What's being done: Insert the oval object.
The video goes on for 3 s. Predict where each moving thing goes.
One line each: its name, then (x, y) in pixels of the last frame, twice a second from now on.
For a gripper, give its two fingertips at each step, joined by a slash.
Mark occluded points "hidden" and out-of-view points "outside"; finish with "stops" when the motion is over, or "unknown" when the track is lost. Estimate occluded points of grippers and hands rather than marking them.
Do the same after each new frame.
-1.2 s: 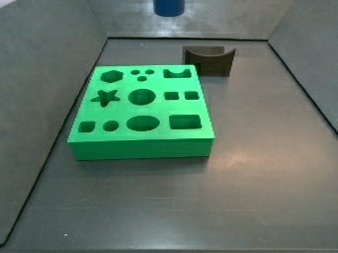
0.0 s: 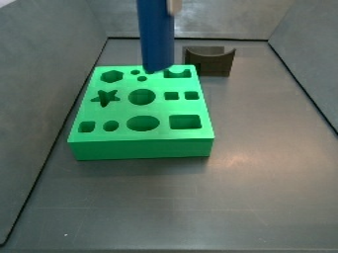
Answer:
blue oval peg: (156, 31) (153, 56) (145, 75) (130, 98) (135, 103) (141, 108) (145, 112)
robot gripper: (174, 13)/(150, 4) (167, 53)/(147, 40) (153, 75)/(143, 62) (132, 101)/(129, 87) (136, 109)/(136, 95) (140, 116)/(143, 102) (144, 122)/(148, 108)

